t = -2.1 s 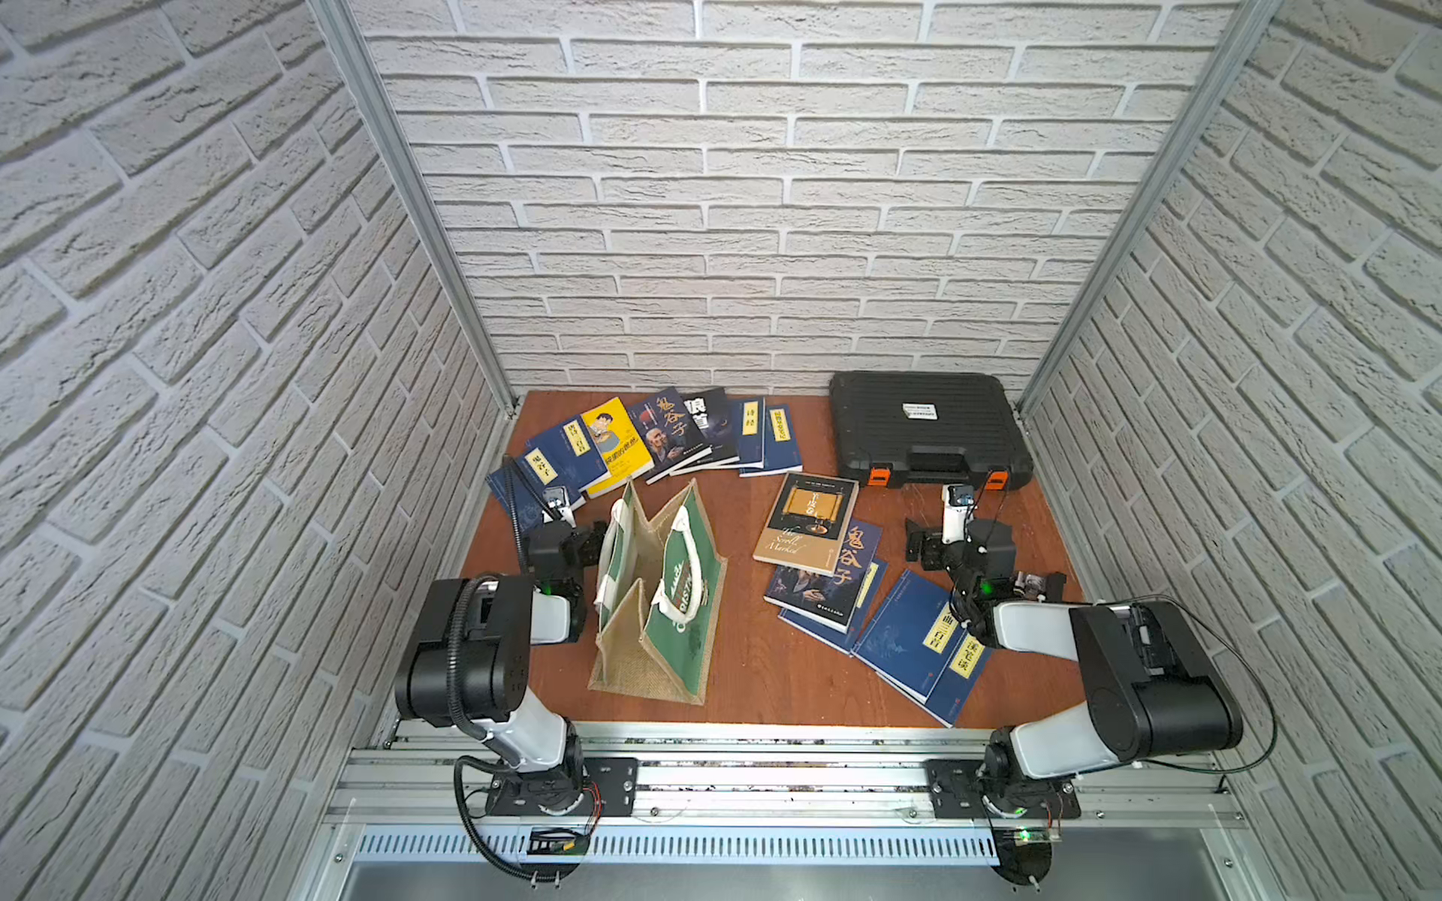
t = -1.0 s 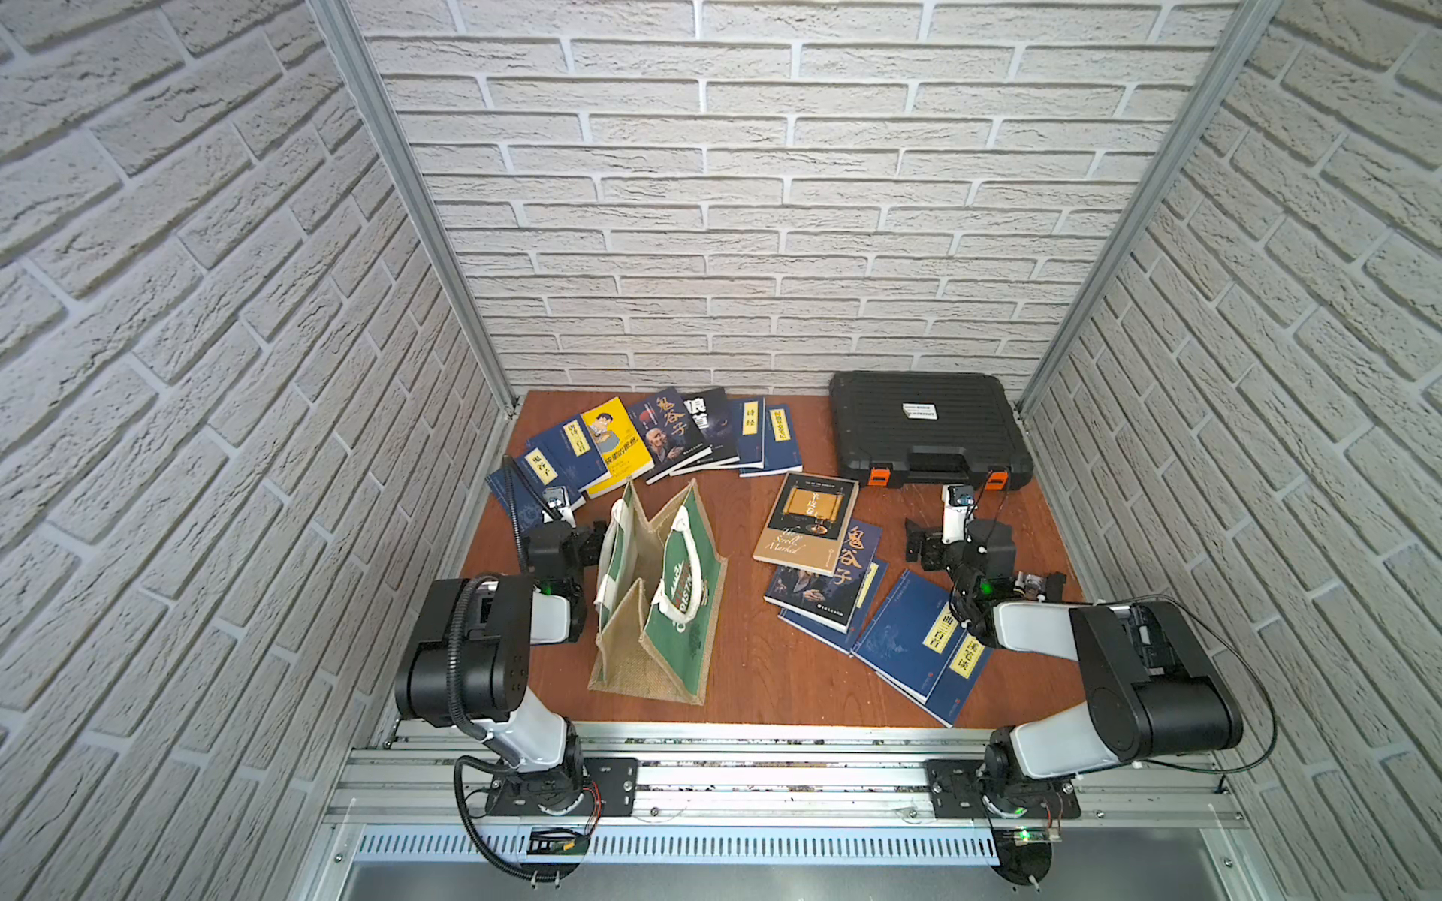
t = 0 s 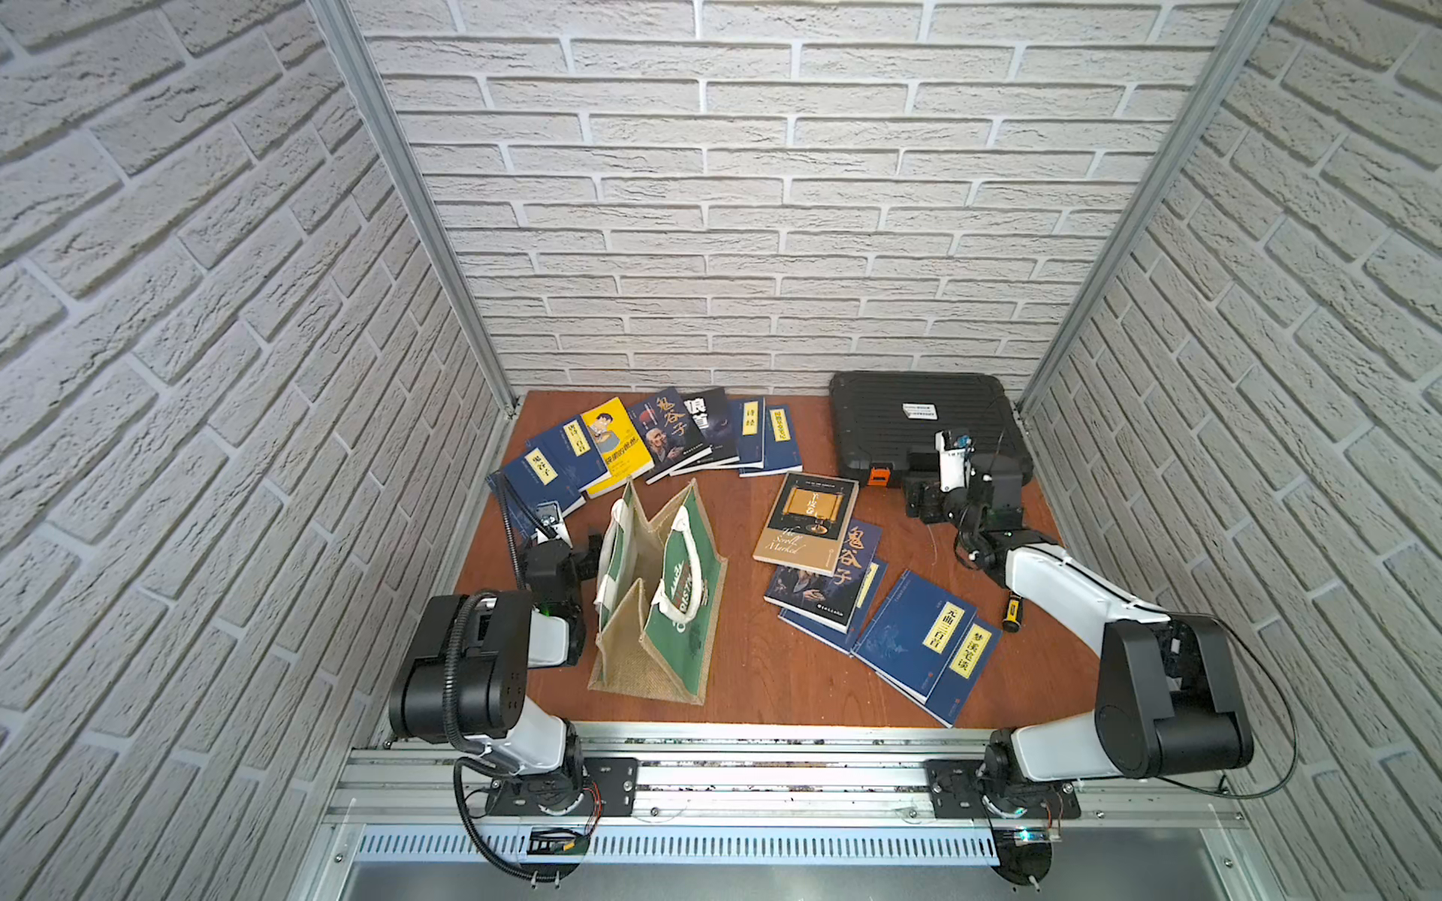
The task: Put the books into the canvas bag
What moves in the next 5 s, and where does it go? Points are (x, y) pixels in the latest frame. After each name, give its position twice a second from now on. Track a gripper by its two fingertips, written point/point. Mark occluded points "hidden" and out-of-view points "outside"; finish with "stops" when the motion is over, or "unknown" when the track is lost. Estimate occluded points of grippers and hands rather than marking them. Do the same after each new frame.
green and tan canvas bag: (658, 597) (658, 597) (658, 597) (657, 597) (642, 574) (636, 549) stops
robot's left gripper: (532, 540)/(585, 529) (494, 496)/(554, 479) (523, 536)/(582, 517) (588, 571)/(628, 559) (583, 550)/(584, 550) (567, 519)/(568, 519) (578, 477)/(610, 473) (702, 442)/(736, 449) (789, 469)/(819, 477) (767, 498)/(794, 495) (763, 509)/(792, 503)
robot's right gripper: (902, 483)/(945, 478) (905, 479)/(945, 480) (833, 503)/(867, 501) (663, 571)/(701, 554) (675, 548)/(676, 547) (694, 504)/(696, 503) (685, 505)/(713, 494) (788, 488)/(820, 482) (864, 520)/(896, 522) (831, 551)/(858, 554) (827, 545)/(844, 548)

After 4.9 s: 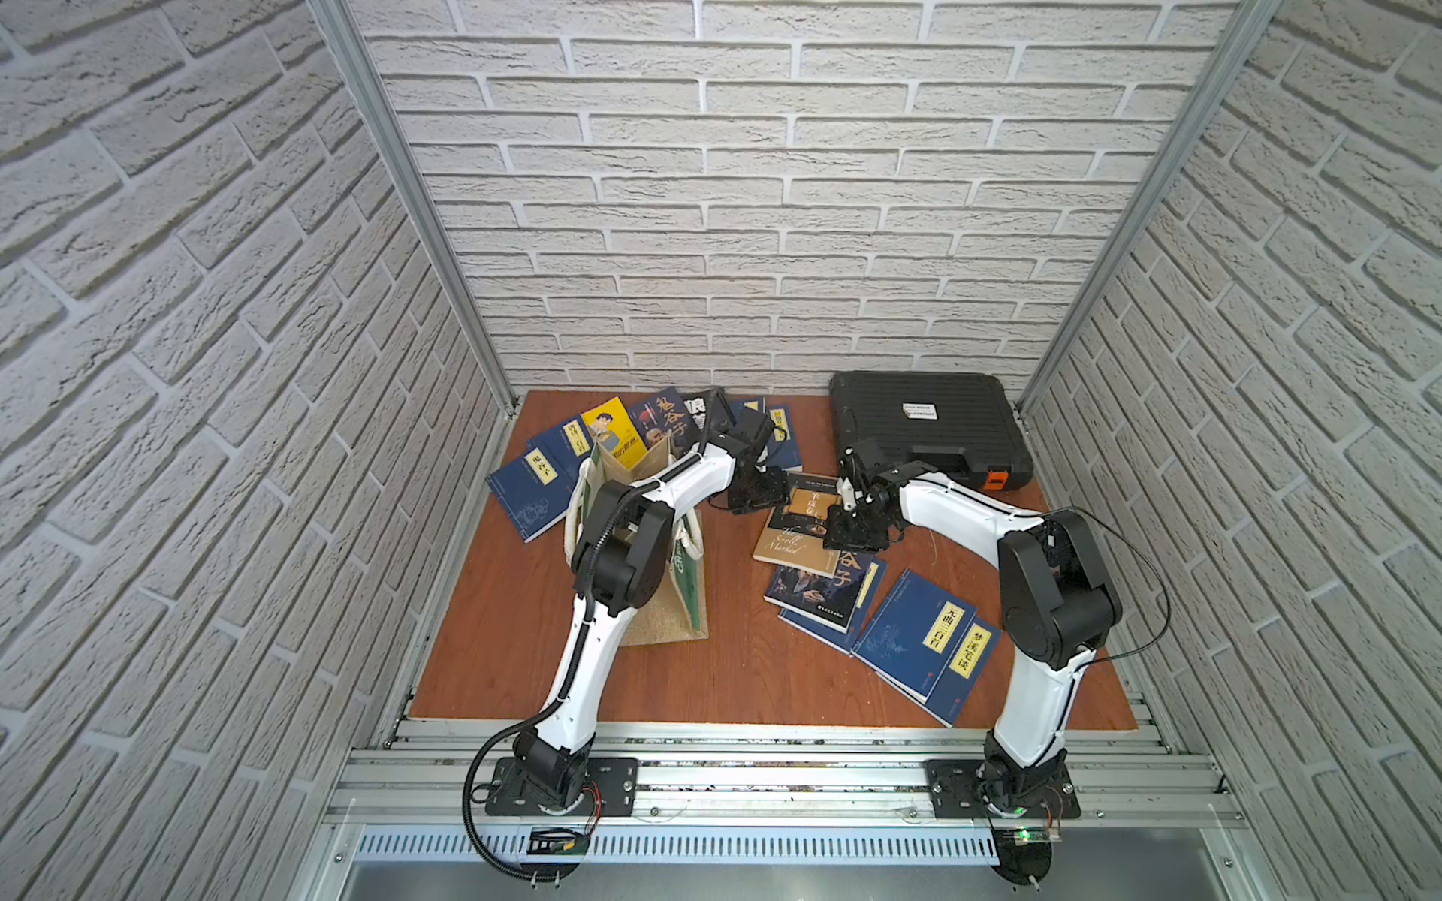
orange and black book: (807, 523) (811, 521) (816, 520) (819, 520) (822, 520) (800, 496) (777, 472) (775, 450) (795, 432) (798, 446) (793, 457)
robot's left gripper: (762, 508)/(791, 502) (779, 514)/(803, 505) (786, 504)/(801, 497) (793, 503)/(809, 497) (798, 512)/(816, 506) (811, 531)/(816, 529) (781, 488)/(787, 487) (762, 474)/(766, 474) (783, 462)/(785, 462) (777, 470)/(779, 470) (741, 455)/(743, 454)
robot's right gripper: (827, 545)/(845, 548) (826, 546)/(845, 549) (829, 548)/(847, 552) (832, 550)/(850, 554) (836, 552)/(853, 557) (839, 555)/(856, 559) (867, 499)/(895, 502) (832, 478)/(851, 477) (820, 473)/(834, 473) (817, 473)/(819, 473) (813, 485)/(815, 484)

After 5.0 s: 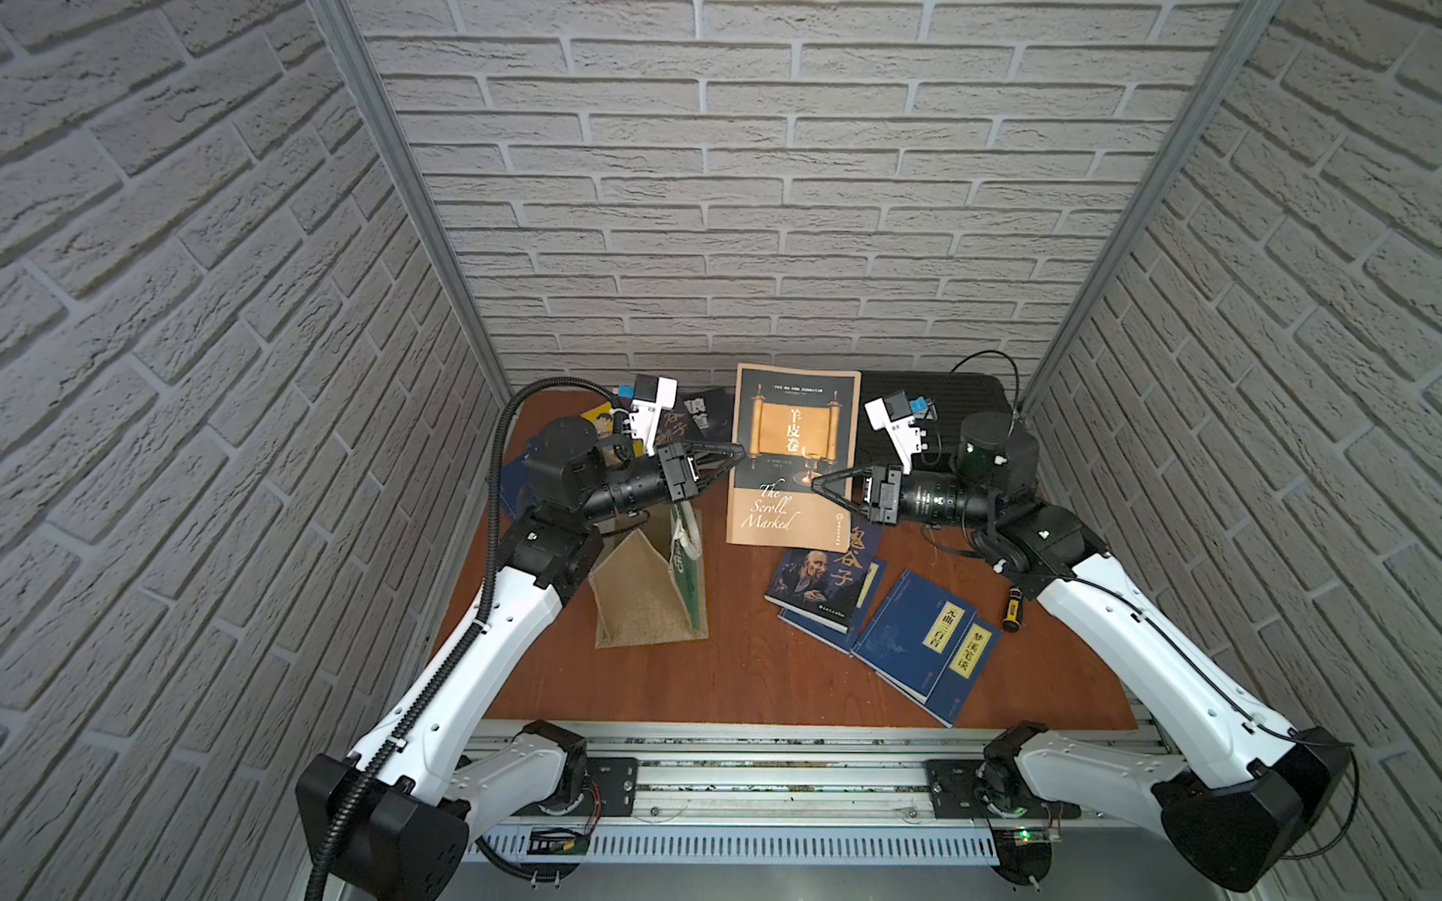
green and tan canvas bag: (642, 547) (642, 547) (642, 547) (645, 547) (649, 547) (653, 547) (660, 547) (665, 552) (680, 551) (677, 560) (672, 565)
orange and black book: (793, 457) (766, 460) (660, 490) (619, 485) (622, 455) (624, 466) (606, 480) (595, 489) (638, 500) (592, 494) (636, 521)
robot's left gripper: (741, 455)/(743, 454) (736, 461)/(738, 460) (653, 482)/(658, 481) (561, 494)/(570, 493) (603, 447)/(611, 447) (601, 458)/(609, 457) (579, 470)/(587, 469) (571, 484)/(578, 482) (626, 491)/(634, 492) (575, 484)/(581, 482) (634, 513)/(641, 515)
robot's right gripper: (813, 485)/(815, 484) (786, 488)/(788, 487) (733, 479)/(747, 478) (660, 493)/(686, 489) (674, 512)/(683, 509) (692, 524)/(692, 524) (697, 524)/(698, 524) stops

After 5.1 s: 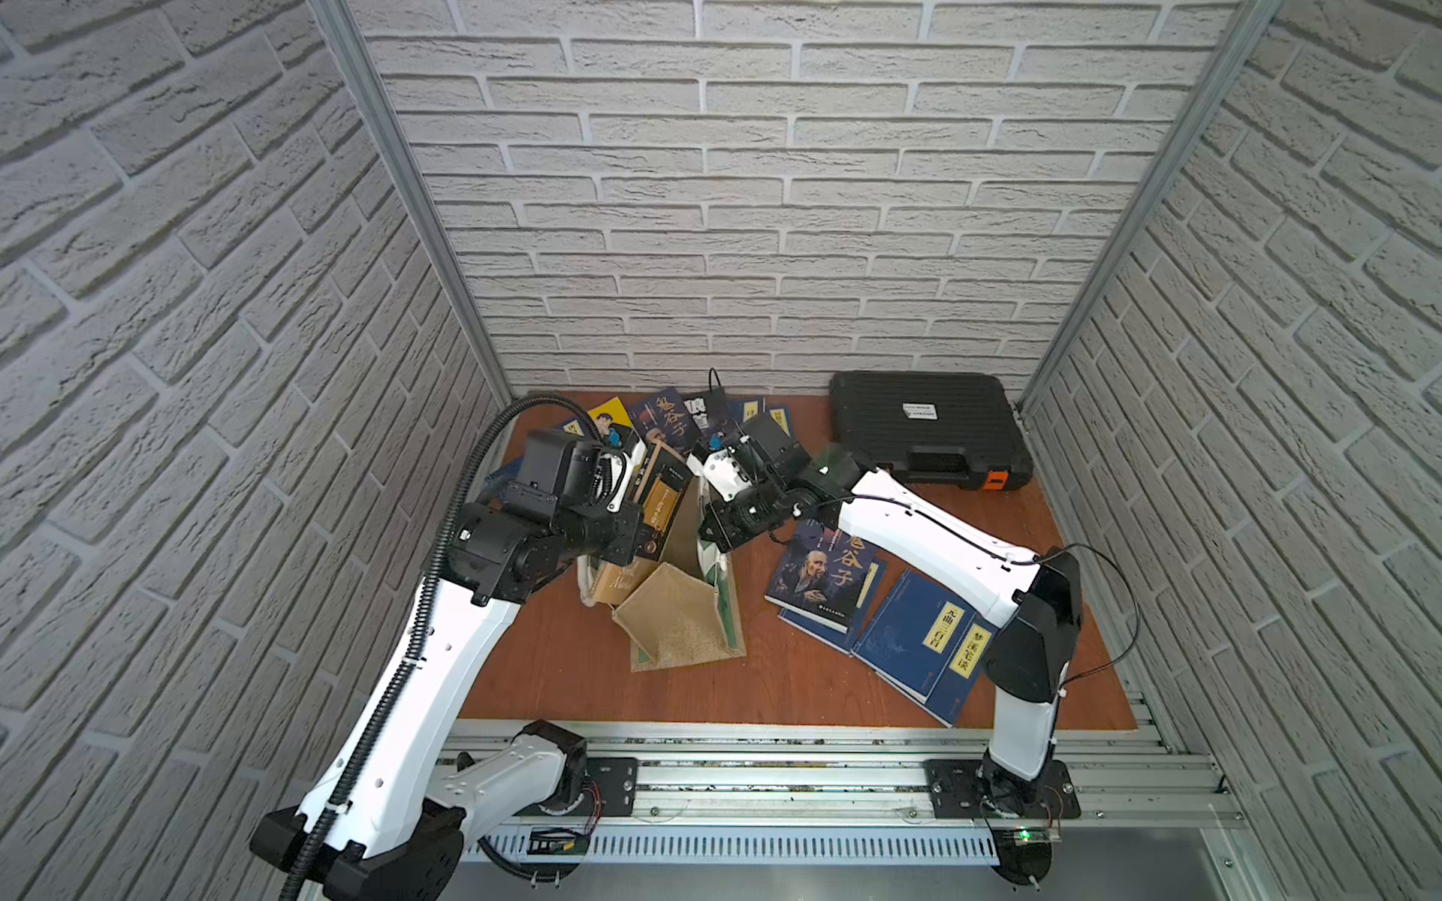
green and tan canvas bag: (671, 565) (664, 569) (644, 573) (646, 567) (658, 564) (669, 561) (663, 567) (657, 569) (667, 568) (681, 568) (700, 559)
orange and black book: (642, 525) (621, 560) (586, 571) (602, 561) (622, 545) (642, 529) (624, 552) (620, 557) (644, 545) (667, 533) (683, 528)
robot's left gripper: (632, 517)/(639, 519) (620, 549)/(627, 551) (563, 547)/(571, 546) (601, 537)/(609, 536) (623, 518)/(630, 515) (638, 505)/(643, 500) (620, 543)/(627, 540) (602, 551)/(609, 550) (640, 547)/(647, 546) (659, 525)/(664, 522) (677, 524)/(680, 519)
robot's right gripper: (703, 533)/(704, 533) (721, 533)/(722, 533) (713, 541)/(714, 541) (702, 544)/(703, 544) (695, 549)/(696, 549) (684, 561)/(685, 560) (695, 554)/(696, 554) (718, 544)/(719, 544) stops

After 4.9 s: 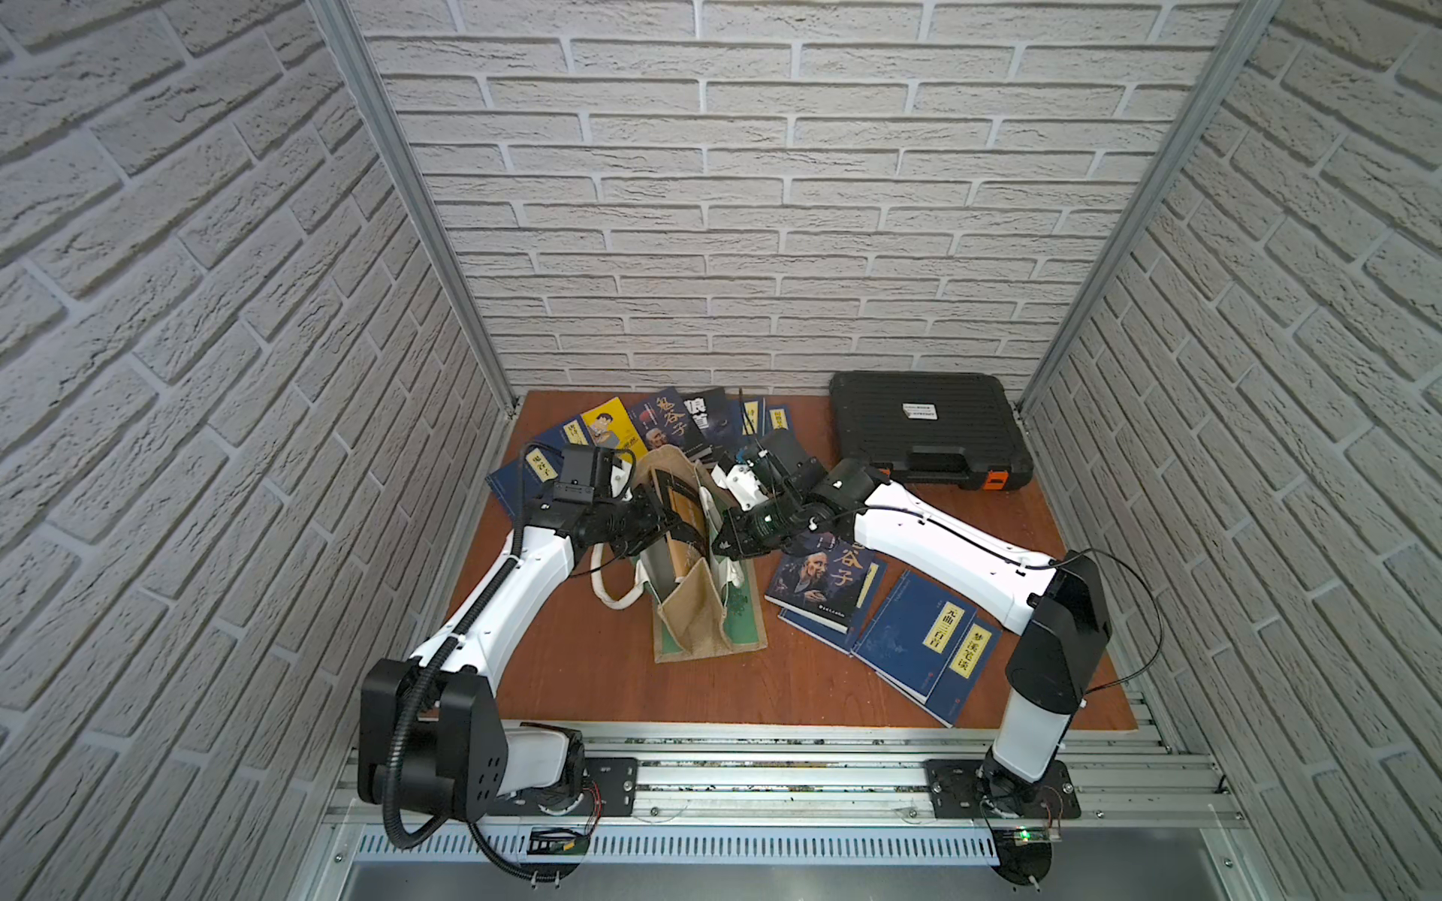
green and tan canvas bag: (699, 559) (712, 563) (649, 573) (615, 574) (621, 577) (633, 573) (640, 569) (655, 568) (647, 563) stops
orange and black book: (683, 527) (683, 536) (609, 556) (579, 563) (611, 551) (627, 539) (633, 535) (647, 538) (628, 539) (599, 541) (600, 542)
robot's left gripper: (673, 524)/(677, 519) (666, 537)/(671, 534) (555, 543)/(562, 542) (576, 553)/(583, 554) (610, 552)/(616, 554) (611, 530)/(618, 529) (616, 527)/(622, 523) (632, 534)/(637, 531) (630, 536)/(635, 534) (563, 527)/(570, 528) (593, 534)/(600, 535)
robot's right gripper: (713, 551)/(714, 551) (705, 556)/(705, 556) (699, 547)/(699, 547) (696, 555)/(697, 555) (682, 553)/(682, 553) (686, 560)/(686, 560) (683, 569)/(684, 569) (678, 575)/(678, 574) (682, 563)/(683, 563) (722, 521)/(723, 521) (721, 550)/(721, 550)

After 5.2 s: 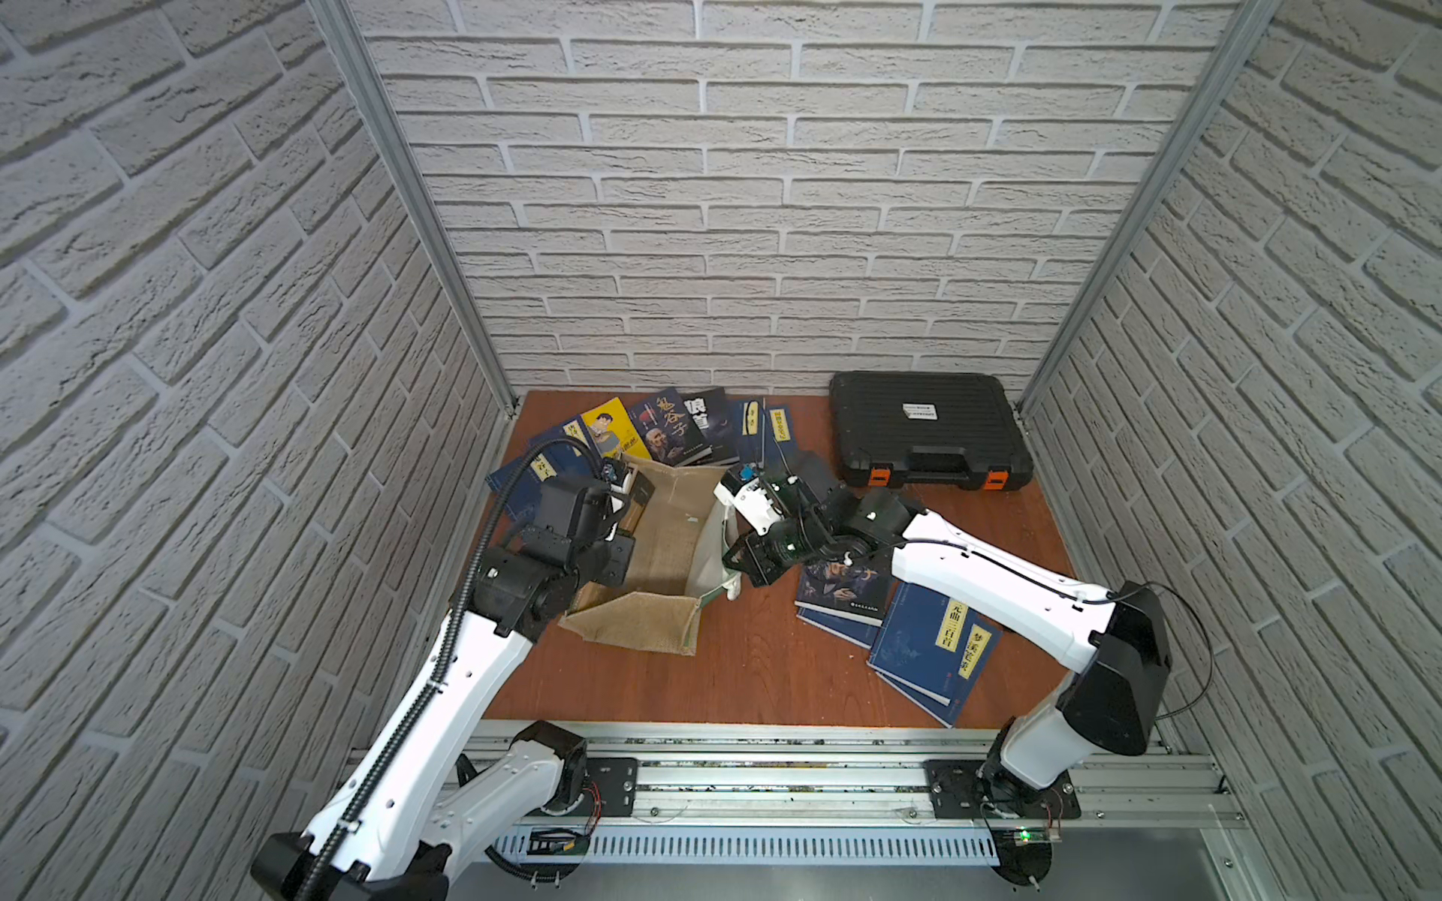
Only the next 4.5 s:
orange and black book: (606, 541) (653, 529) (647, 511) (649, 524) (662, 541) stops
robot's left gripper: (607, 533)/(615, 536) (648, 535)/(655, 540) (635, 503)/(642, 503) (628, 510)/(633, 505) (656, 520)/(661, 515) (666, 544)/(672, 543) (666, 554)/(672, 553) (616, 532)/(645, 529) (661, 531)/(669, 532) (622, 578)/(642, 575)
robot's right gripper: (726, 561)/(726, 561) (715, 558)/(715, 557) (704, 563)/(704, 562) (697, 571)/(698, 570) (686, 570)/(687, 569) (706, 546)/(706, 546) (705, 544)/(705, 544) (710, 536)/(710, 536) stops

